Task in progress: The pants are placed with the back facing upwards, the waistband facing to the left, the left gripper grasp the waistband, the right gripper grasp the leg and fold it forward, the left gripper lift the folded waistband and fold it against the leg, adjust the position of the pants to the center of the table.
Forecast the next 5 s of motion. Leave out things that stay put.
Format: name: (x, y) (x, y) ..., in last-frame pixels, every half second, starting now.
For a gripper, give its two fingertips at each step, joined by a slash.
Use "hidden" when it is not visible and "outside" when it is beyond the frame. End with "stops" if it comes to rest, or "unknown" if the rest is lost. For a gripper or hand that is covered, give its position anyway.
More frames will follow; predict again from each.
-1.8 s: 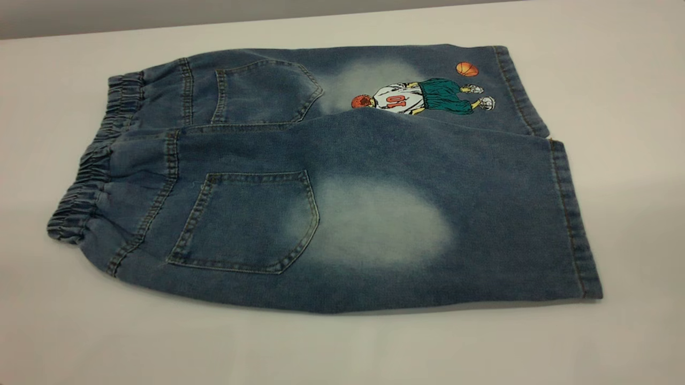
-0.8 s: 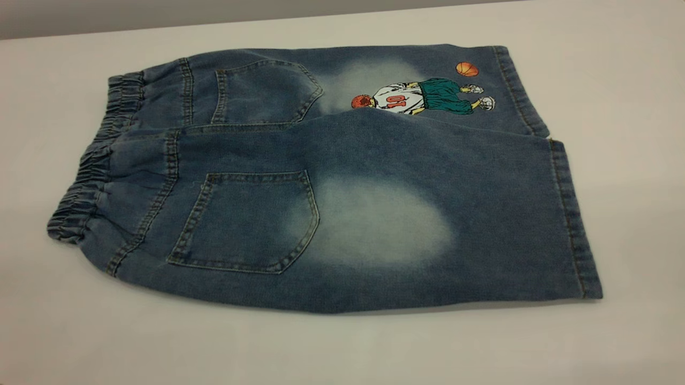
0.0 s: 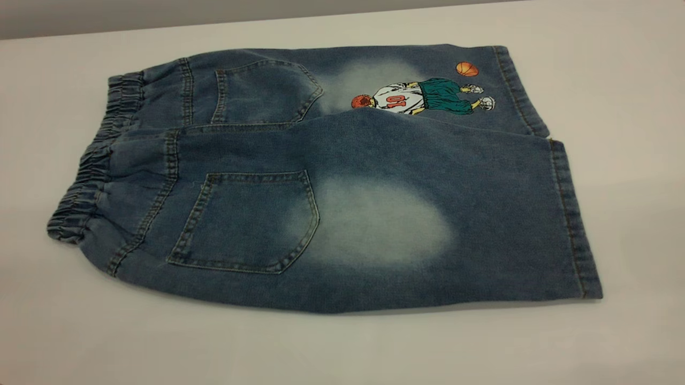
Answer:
right gripper: outside outside outside (551, 0)/(570, 32) (511, 124)/(542, 170) (511, 224)/(553, 263) (536, 267)/(581, 307) (547, 275)/(587, 320) (535, 240)/(567, 285) (530, 212)/(559, 256) (544, 238)/(559, 259)

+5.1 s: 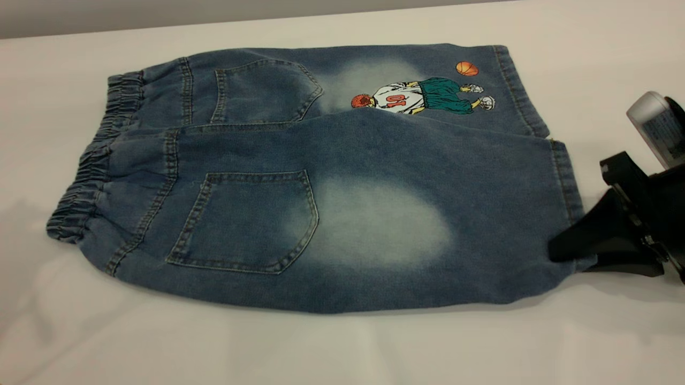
left gripper: outside outside outside (53, 184)/(2, 199) (66, 201)/(7, 217) (85, 206)/(27, 221) (108, 205)/(55, 216) (110, 212)/(71, 219) (107, 218)/(75, 226) stops
right gripper: (549, 249)/(559, 262) (547, 233)/(556, 244) (545, 217)/(554, 227) (544, 207)/(552, 217) stops

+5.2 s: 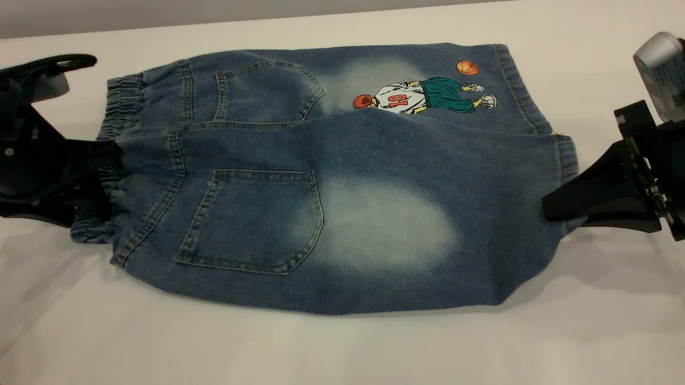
blue denim pants: (334, 179) (333, 179) (332, 179) (330, 180) (330, 180) (330, 180) (323, 181) (320, 183) (320, 183) (319, 183) (313, 185)
left gripper: (108, 217)/(78, 224) (108, 217)/(71, 224) (107, 214)/(63, 222) (102, 204)/(51, 213) (96, 209)/(44, 214) (98, 232)/(46, 235) (79, 245)/(26, 248) (74, 230)/(25, 231) (74, 226)/(36, 227) (77, 227)/(55, 228) (63, 224)/(51, 226)

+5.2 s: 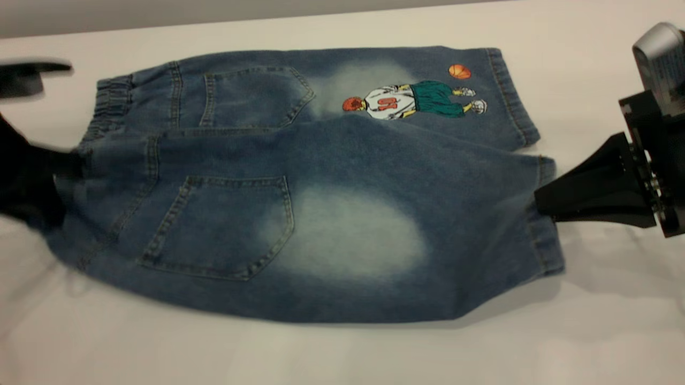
left gripper: (59, 222)/(49, 225) (53, 178)/(45, 182) (52, 172)/(45, 176) (52, 172)/(45, 176) (52, 172)/(45, 176) (52, 172)/(45, 176) (52, 172)/(45, 176) (54, 165)/(47, 170) (58, 150)/(51, 155) (62, 134)/(54, 140) (64, 125)/(57, 130)
right gripper: (535, 201)/(544, 212) (531, 234)/(547, 256) (519, 274)/(552, 314) (514, 304)/(555, 348) (507, 291)/(550, 335) (497, 258)/(541, 304) (485, 241)/(528, 284) (481, 245)/(519, 276) (484, 217)/(510, 240) (487, 188)/(502, 204) (486, 191)/(503, 211)

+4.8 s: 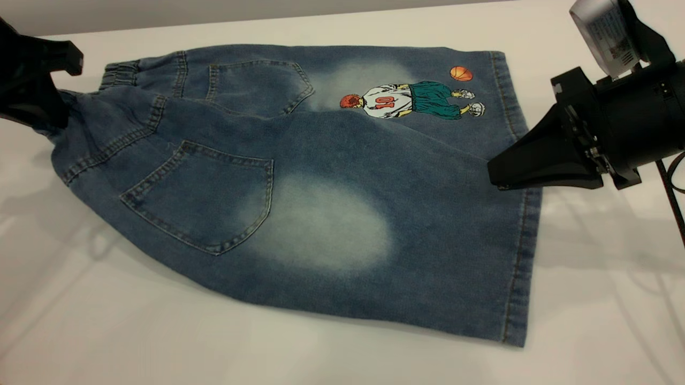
blue denim pants: (318, 182) (318, 182) (318, 182) (318, 182) (316, 176) (313, 167) (315, 168) (318, 171) (318, 171) (305, 154) (294, 124)
left gripper: (64, 125)/(57, 130) (64, 125)/(57, 130) (64, 125)/(57, 130) (64, 125)/(57, 130) (65, 126)/(57, 132) (65, 128)/(58, 133) (66, 128)/(58, 133) (66, 127)/(59, 133) (66, 127)/(59, 133) (70, 112)/(63, 117) (71, 69)/(63, 74)
right gripper: (489, 171)/(497, 183) (482, 220)/(512, 253) (466, 270)/(503, 303) (451, 319)/(494, 352) (459, 291)/(501, 330) (480, 218)/(517, 268) (477, 214)/(515, 259) (472, 224)/(510, 258) (483, 261)/(495, 270) (470, 165)/(479, 172) (457, 107)/(466, 115)

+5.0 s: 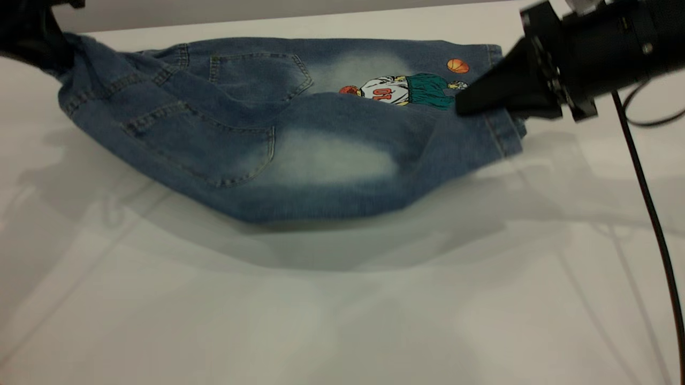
blue denim pants: (293, 122) (304, 88) (310, 83) (313, 70) (316, 70) (319, 70) (309, 72) stops
left gripper: (71, 65)/(63, 71) (78, 19)/(72, 25) (110, 24)/(103, 29) (137, 16)/(129, 22) (147, 23)/(138, 29) (149, 26)/(139, 32) (148, 24)/(135, 31) (153, 21)/(121, 28) outside (92, 19)/(40, 15) (136, 55)/(91, 53)
right gripper: (456, 103)/(464, 110) (465, 39)/(474, 44) (476, 20)/(485, 27) (489, 16)/(498, 24) (507, 41)/(517, 50) (505, 58)/(525, 70) (490, 60)/(535, 73) (489, 57)/(535, 70) (451, 11)/(495, 23) (418, 19)/(463, 27) (423, 22)/(469, 29)

